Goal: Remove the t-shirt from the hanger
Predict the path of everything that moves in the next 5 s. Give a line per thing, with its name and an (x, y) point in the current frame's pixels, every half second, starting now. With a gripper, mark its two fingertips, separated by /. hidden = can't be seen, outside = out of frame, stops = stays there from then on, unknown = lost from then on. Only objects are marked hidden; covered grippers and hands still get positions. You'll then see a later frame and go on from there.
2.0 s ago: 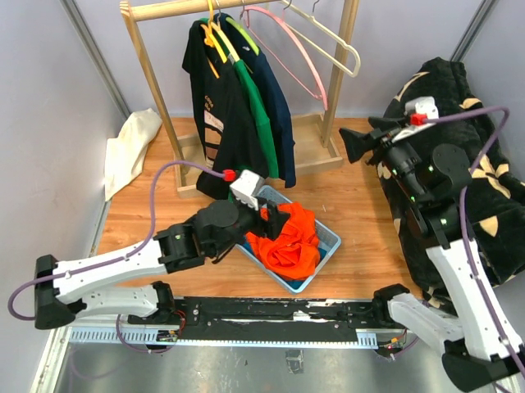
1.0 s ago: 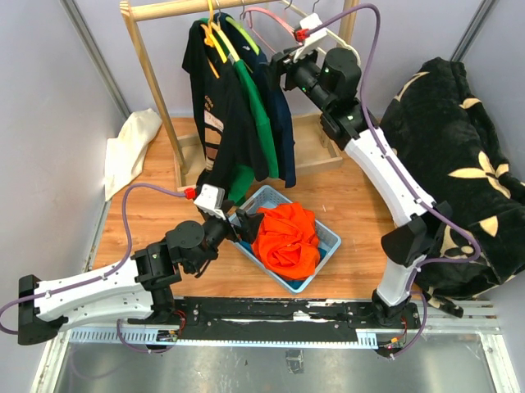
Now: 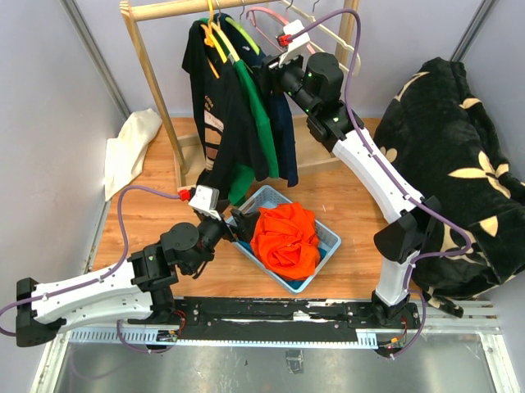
navy t-shirt: (270, 106) (270, 106) (271, 106) (272, 104) (273, 101) (278, 100) (292, 112) (305, 126) (316, 140) (323, 150) (323, 152)
lime green hanger: (243, 39) (243, 39) (244, 39) (244, 39) (246, 36) (258, 37) (283, 54) (299, 70) (312, 85) (321, 95) (318, 100)
robot's left gripper: (230, 201)/(259, 210) (229, 201)/(257, 210) (229, 201)/(257, 210) (229, 201)/(257, 210) (230, 197)/(259, 206) (232, 185)/(262, 195) (244, 160)/(276, 172) (267, 125)/(304, 140) (273, 81)/(311, 95) (279, 77)/(313, 89) (301, 81)/(301, 81)
robot's right gripper: (254, 67)/(268, 59) (258, 62)/(266, 58) (258, 62)/(266, 58) (261, 61)/(265, 59) (261, 55)/(265, 53) (276, 58)/(280, 55) (301, 79)/(306, 77) (347, 89)/(352, 87) (355, 120)/(360, 117) (350, 132)/(354, 130) (349, 135)/(354, 133)

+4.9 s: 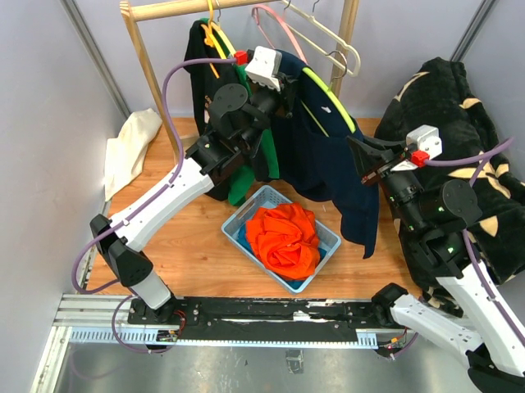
navy t-shirt: (324, 152) (320, 152) (318, 153) (317, 155) (317, 159) (316, 162) (315, 158) (314, 147) (312, 147) (313, 153) (309, 151)
lime green hanger: (320, 98) (314, 104) (309, 108) (307, 111) (306, 113) (305, 115) (305, 106) (303, 88) (299, 87) (299, 93) (297, 97)
robot's left gripper: (295, 78)/(299, 80) (311, 103)/(311, 104) (285, 103)/(307, 121) (292, 71)/(316, 92) (305, 85)/(316, 94) (312, 92)/(312, 92) (307, 78)/(307, 79) (301, 49)/(302, 49) (296, 48)/(297, 48) (285, 51)/(286, 51) (283, 59)/(283, 59)
robot's right gripper: (349, 135)/(354, 133) (344, 134)/(348, 132) (336, 134)/(340, 132) (329, 139)/(333, 137) (328, 141)/(332, 138) (326, 141)/(330, 139) (323, 152)/(349, 136) (338, 174)/(363, 161) (352, 180)/(353, 179) (356, 188)/(357, 187) (345, 181)/(367, 174)

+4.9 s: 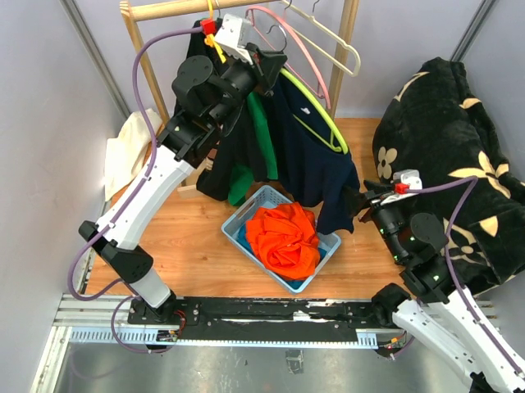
navy t-shirt: (309, 151) (308, 151) (306, 151) (303, 151) (298, 151) (296, 156) stops
lime green hanger: (297, 97) (298, 99) (299, 101) (300, 103) (301, 105) (304, 114) (310, 124) stops
robot's left gripper: (284, 54)/(284, 54) (283, 60)/(283, 60) (282, 56)/(282, 57) (286, 57)/(286, 57) (288, 60)/(289, 60) (299, 81)/(300, 81) (307, 86)/(308, 86) stops
robot's right gripper: (344, 185)/(363, 179) (342, 175)/(361, 166) (346, 172)/(347, 171) (347, 183)/(348, 182) (337, 183)/(342, 181) (374, 170)/(398, 162) (340, 147)/(366, 133) (328, 146)/(351, 132) (329, 149)/(346, 139) (329, 150)/(344, 141) (336, 151)/(359, 139)

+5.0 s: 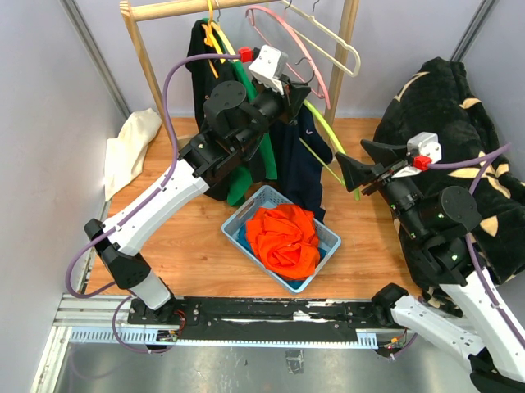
navy t-shirt: (298, 160) (299, 156) (299, 155) (301, 152) (301, 149) (304, 149) stops
lime green hanger: (312, 127) (317, 125) (318, 124) (320, 126) (324, 126) (329, 127) stops
robot's left gripper: (309, 86)/(309, 86) (315, 85)/(315, 85) (316, 84)/(316, 84) (318, 84)/(318, 84) (304, 83)/(322, 92) (298, 98)/(319, 110) (300, 102)/(317, 111) (304, 107)/(314, 113) (312, 112)/(312, 112) (306, 103)/(317, 110) (315, 101)/(315, 101)
robot's right gripper: (336, 151)/(359, 139) (333, 148)/(353, 138) (340, 144)/(355, 138) (345, 144)/(349, 142) (347, 145)/(352, 143) (353, 148)/(358, 146) (357, 151)/(361, 149) stops

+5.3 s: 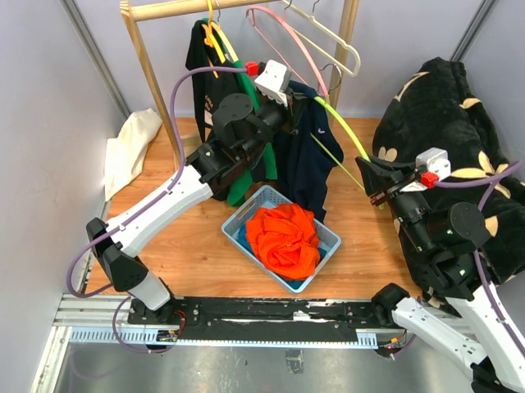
navy t-shirt: (304, 148) (299, 138) (293, 140) (294, 143) (291, 152) (288, 159) (285, 164) (286, 163) (287, 155) (286, 138) (285, 127)
lime green hanger: (332, 132) (348, 137) (364, 134) (359, 124) (322, 99) (294, 72) (279, 54) (274, 48) (267, 53) stops
robot's left gripper: (307, 96)/(307, 96) (295, 71)/(295, 72) (291, 75)/(291, 75) (289, 82)/(289, 82) (282, 106)/(282, 106) (273, 120)/(273, 120) (268, 129)/(268, 130) (268, 130)/(268, 130) (274, 108)/(274, 108) (281, 70)/(282, 70) (275, 32)/(275, 32)
robot's right gripper: (359, 155)/(363, 153) (379, 167)/(384, 165) (407, 175)/(412, 172) (400, 162)/(405, 160) (354, 132)/(358, 130) (316, 90)/(320, 88) (304, 69)/(308, 67) (296, 64)/(300, 62) (288, 71)/(310, 60) (351, 75)/(386, 63) (365, 130)/(398, 115)

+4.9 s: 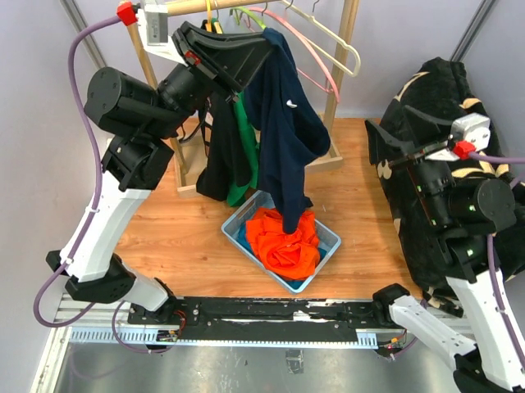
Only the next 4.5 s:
navy t-shirt: (285, 123) (286, 135) (288, 133) (295, 141) (300, 141) (326, 146) (316, 172) (299, 207) (288, 227) (284, 235)
robot's left gripper: (275, 37)/(275, 37) (287, 31)/(287, 31) (288, 31)/(288, 31) (310, 53)/(311, 53) (295, 66)/(295, 66) (289, 66)/(289, 66) (290, 91)/(290, 91) (282, 150)/(283, 150) (282, 188)/(282, 188) (284, 206)/(284, 207)
robot's right gripper: (368, 118)/(402, 105) (329, 182)/(350, 160) (309, 195)/(327, 172) (283, 187)/(301, 167) (294, 169)/(295, 168) (324, 157)/(325, 156) (316, 182)/(316, 181) (303, 221)/(304, 220) (292, 234)/(292, 233) (282, 238)/(286, 234)

